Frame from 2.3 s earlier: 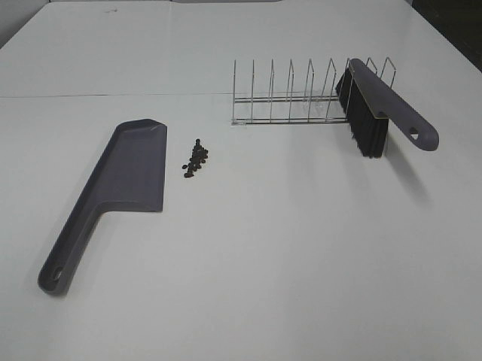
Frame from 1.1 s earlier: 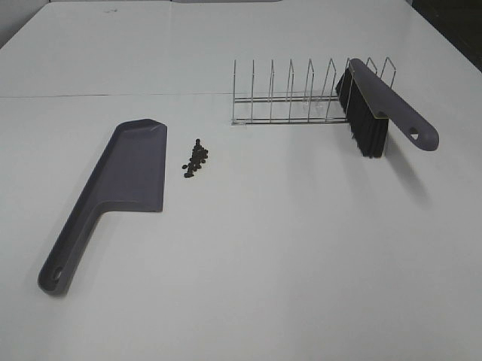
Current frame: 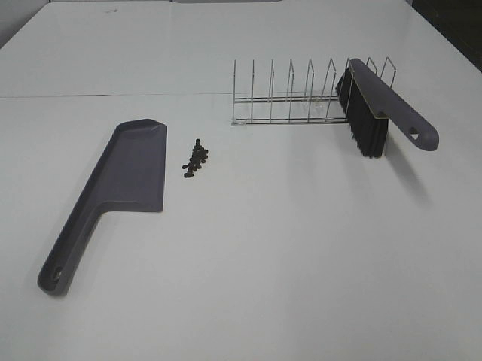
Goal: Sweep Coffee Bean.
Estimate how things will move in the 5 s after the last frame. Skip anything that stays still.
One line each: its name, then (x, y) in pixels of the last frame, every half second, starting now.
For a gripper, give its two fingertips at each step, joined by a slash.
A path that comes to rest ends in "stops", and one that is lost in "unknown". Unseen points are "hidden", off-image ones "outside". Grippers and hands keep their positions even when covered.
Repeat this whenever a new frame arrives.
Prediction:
left gripper: outside outside outside outside outside outside (0, 156)/(26, 150) (12, 195)/(62, 190) (28, 225)/(89, 225) (45, 233)/(103, 235) (59, 234)/(99, 237)

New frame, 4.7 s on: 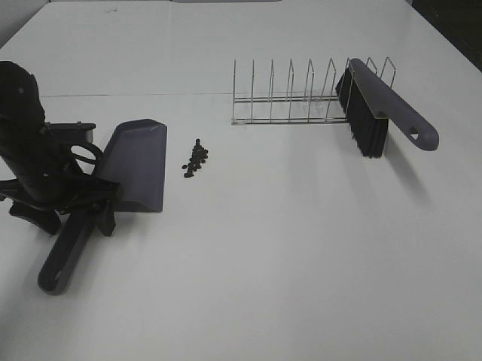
purple-gray dustpan: (114, 191) (115, 192) (105, 170) (98, 154) stops
hand brush with black bristles: (380, 108) (380, 108) (380, 108) (380, 108) (380, 108) (380, 108) (380, 108) (380, 108) (380, 108) (381, 108) (383, 98)
left gripper: (53, 233)/(108, 235) (63, 234)/(91, 238) (53, 215)/(80, 219) (44, 202)/(73, 205) stops
right gripper: outside outside outside outside outside outside outside (377, 19)/(432, 18) (352, 59)/(398, 54) (347, 90)/(387, 85) (355, 85)/(389, 80)

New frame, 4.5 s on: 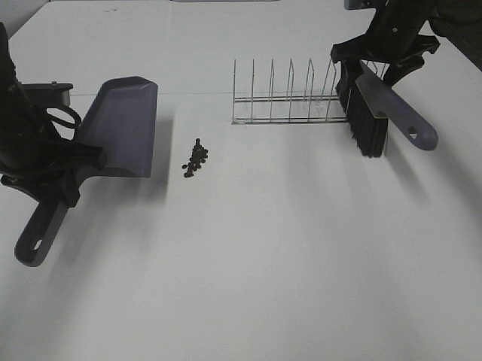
purple-gray dustpan: (98, 156) (98, 156) (98, 156) (98, 156) (97, 157) (99, 173) (105, 189) (124, 188) (128, 187) stops
hand brush with black bristles: (380, 108) (383, 98) (385, 89) (387, 74) (387, 50) (364, 85) (343, 128) (314, 164) (264, 171) (208, 170) (254, 123)
dark coffee beans: (196, 159) (196, 159) (196, 159) (196, 159) (196, 159) (196, 159) (196, 159) (196, 159) (177, 164) (154, 170) (167, 161)
left gripper: (44, 202)/(73, 207) (44, 202)/(73, 207) (44, 202)/(73, 207) (44, 203)/(72, 207) (42, 204)/(71, 209) (44, 216)/(72, 221) (54, 232)/(80, 236) (74, 229)/(100, 234) (78, 228)/(104, 233) stops
right gripper: (346, 90)/(387, 86) (354, 85)/(389, 80) (362, 80)/(390, 74) (366, 68)/(392, 62) (362, 42)/(392, 35) (336, 79)/(365, 71) (319, 123)/(345, 116) (288, 153)/(313, 146) (239, 158)/(264, 151) (186, 157)/(211, 150) (227, 114)/(251, 102)

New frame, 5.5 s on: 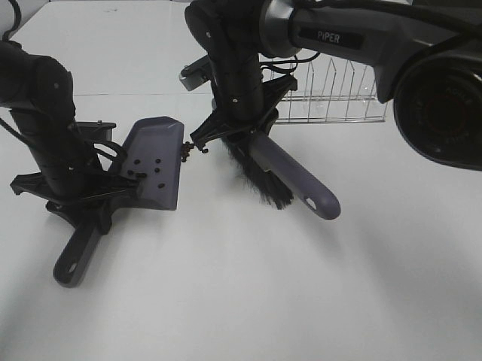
hand brush with black bristles: (272, 159) (234, 163) (207, 159) (257, 102) (341, 66) (414, 81) (409, 135) (404, 145) (396, 131) (385, 114) (377, 105)
dark coffee beans: (165, 162) (147, 175) (132, 187) stops
right gripper: (244, 156)/(264, 144) (206, 156)/(227, 145) (179, 149)/(203, 139) (232, 95)/(255, 85) (314, 52)/(341, 44) (391, 67)/(421, 59) (386, 126)/(413, 117) (379, 135)/(406, 126) (374, 122)/(399, 114) (366, 105)/(397, 97) (359, 94)/(404, 88)

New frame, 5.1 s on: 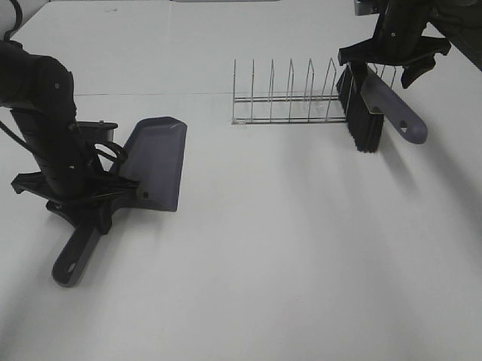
purple-gray dustpan: (130, 187) (135, 186) (167, 178) (169, 183) (167, 184) stops
dark coffee beans: (130, 189) (135, 188) (164, 180) (164, 185) (162, 186) (160, 187) stops
left gripper: (78, 228)/(104, 233) (84, 227)/(111, 232) (119, 223)/(145, 226) (122, 225)/(147, 229) outside outside outside outside outside outside outside
right gripper: (359, 92)/(404, 87) (365, 35)/(419, 32) (318, 1)/(374, 2) outside outside outside (456, 153)/(480, 153) outside outside outside outside

